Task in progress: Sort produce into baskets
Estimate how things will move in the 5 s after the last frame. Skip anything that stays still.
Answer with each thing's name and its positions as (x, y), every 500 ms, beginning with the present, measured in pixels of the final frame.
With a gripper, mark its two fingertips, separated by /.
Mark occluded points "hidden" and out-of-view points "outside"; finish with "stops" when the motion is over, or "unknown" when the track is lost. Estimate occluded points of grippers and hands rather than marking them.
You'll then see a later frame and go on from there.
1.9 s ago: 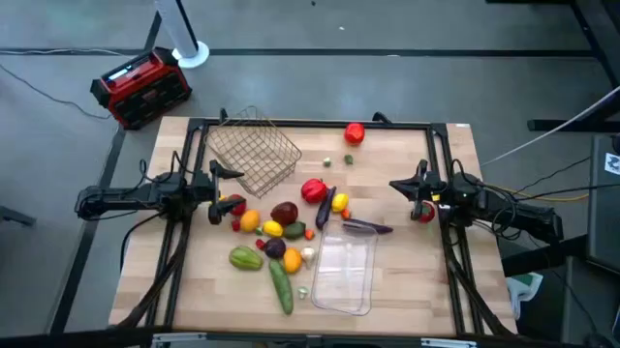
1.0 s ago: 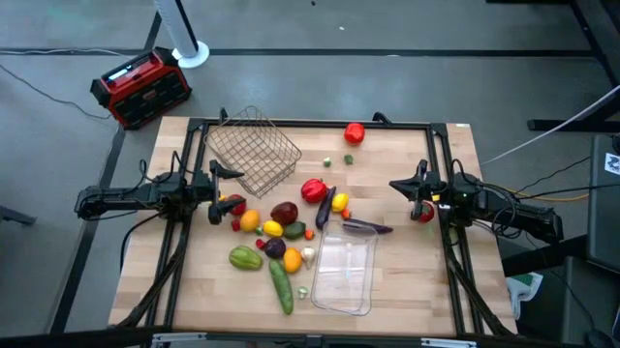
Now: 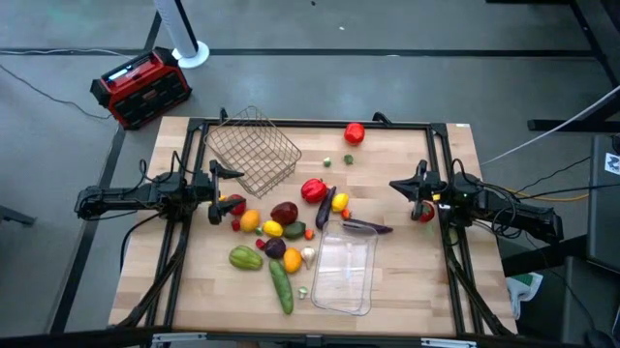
robot's right gripper: (390, 184)/(390, 184) (389, 187)/(390, 182) (389, 191)/(390, 177) (393, 162)/(400, 148) (379, 126)/(396, 115) (354, 117)/(369, 109) (347, 127)/(363, 122) (347, 128)/(363, 123) (347, 129)/(362, 124) (346, 134)/(364, 129) (345, 138)/(363, 132)

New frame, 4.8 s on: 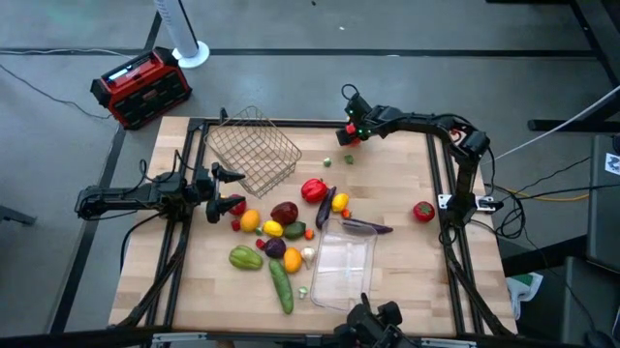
bright red bell pepper: (353, 134) (353, 134) (353, 133) (353, 130) (344, 128) (308, 132) (294, 140) (287, 147) stops
robot's right gripper: (344, 138)/(363, 132) (346, 137)/(364, 131) (348, 137)/(362, 133) (354, 138)/(369, 132) (338, 135)/(352, 128) (303, 138)/(315, 128) (286, 152)/(297, 141) (285, 155)/(295, 143) (283, 158)/(294, 143) (284, 154)/(297, 139) (280, 168)/(288, 151)

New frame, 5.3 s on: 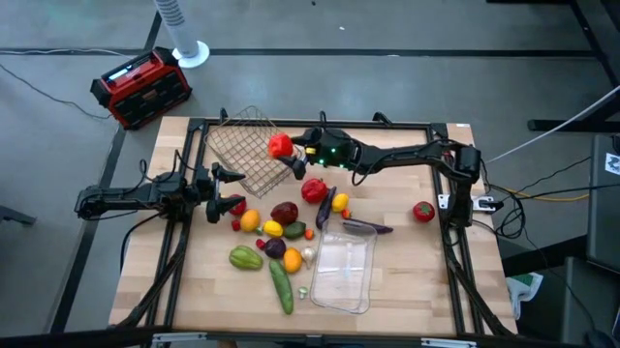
bright red bell pepper: (280, 147) (281, 144) (279, 154) (280, 153) (280, 152) (280, 152) (259, 152) (244, 151) (240, 151) stops
robot's left gripper: (245, 178)/(245, 198) (245, 178)/(245, 198) (236, 165)/(234, 187) (230, 155)/(229, 175) (246, 139)/(256, 150) (273, 135)/(288, 143) (261, 139)/(278, 147) (259, 136)/(273, 148) (237, 172)/(249, 184) (224, 190)/(239, 202) (228, 196)/(245, 208)
robot's right gripper: (278, 157)/(288, 141) (279, 151)/(291, 139) (277, 160)/(288, 149) (277, 159)/(288, 148) (277, 159)/(288, 148) (277, 159)/(288, 148) (278, 159)/(288, 146) (295, 161)/(304, 142) (327, 164)/(335, 142) (351, 163)/(361, 141) (353, 164)/(363, 142)

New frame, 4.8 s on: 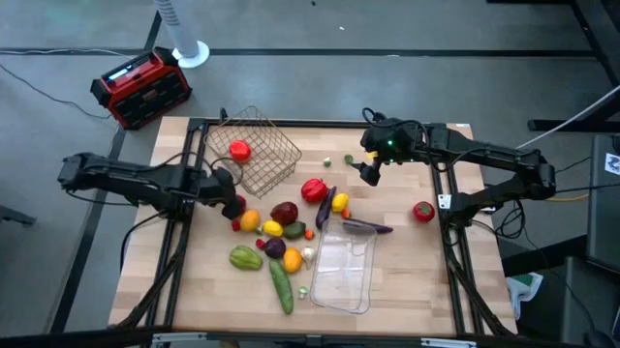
red tomato: (235, 205) hidden hidden hidden (256, 204) (254, 184) (251, 170) (269, 166) (267, 162) (260, 159) (260, 159)
robot's left gripper: (224, 195)/(241, 207) (228, 198)/(245, 210) (229, 200)/(242, 210) (230, 208)/(241, 217) (248, 206)/(255, 212) (253, 169)/(262, 176) (245, 167)/(256, 177) stops
robot's right gripper: (353, 164)/(363, 142) (353, 164)/(363, 142) (357, 167)/(367, 145) (360, 170)/(370, 147) (360, 170)/(370, 147) (360, 170)/(370, 147) (365, 173)/(374, 151) (382, 184)/(393, 164) (409, 203)/(421, 185) (417, 214)/(429, 195) (418, 217)/(428, 198)

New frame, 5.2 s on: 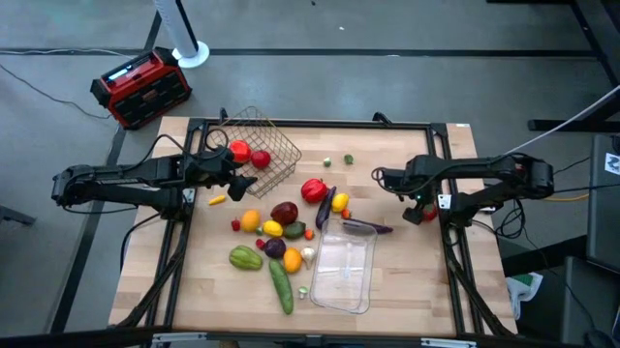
red tomato: (426, 211) (429, 213) (430, 212) (418, 206) (379, 186) (324, 161) (294, 157) (283, 157) (274, 163) stops
robot's left gripper: (244, 165)/(257, 179) (244, 166)/(257, 179) (244, 166)/(257, 179) (244, 166)/(257, 179) (244, 166)/(257, 179) (244, 165)/(257, 179) (244, 166)/(257, 179) (245, 166)/(257, 179) (245, 166)/(257, 179) (245, 165)/(258, 179) (244, 177)/(253, 191)
robot's right gripper: (418, 217)/(428, 198) (422, 219)/(431, 200) (424, 217)/(430, 204) (411, 211)/(417, 199) (372, 187)/(379, 175) (314, 157)/(321, 145) (283, 152)/(290, 140) (281, 157)/(287, 145) (280, 151)/(287, 140) (280, 152)/(287, 141) (292, 148)/(297, 134)

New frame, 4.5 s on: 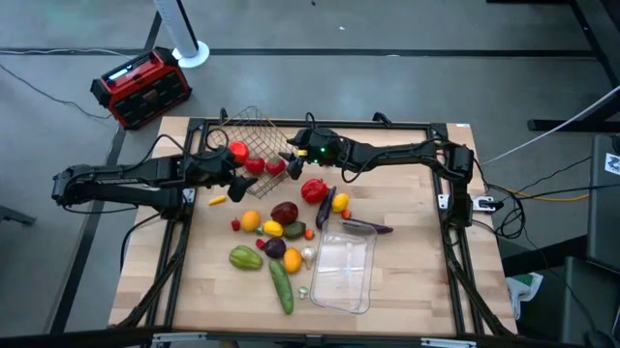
yellow-orange mango: (250, 220) (250, 220) (250, 220) (250, 220) (249, 220) (249, 220) (250, 208) (251, 188) (253, 167) (251, 164) (251, 162)
robot's left gripper: (245, 165)/(258, 179) (244, 177)/(253, 191) (232, 205)/(245, 218) (238, 211)/(253, 227) (241, 214)/(256, 229) (244, 216)/(254, 226) (245, 216)/(255, 226) (256, 201)/(262, 209) (249, 169)/(258, 177) (246, 163)/(257, 171) (246, 163)/(257, 171)
robot's right gripper: (280, 152)/(287, 141) (292, 148)/(297, 134) (327, 150)/(331, 134) (348, 164)/(351, 148) (342, 176)/(343, 161) (338, 182)/(339, 168) (338, 182)/(339, 168) (334, 179)/(335, 164) stops

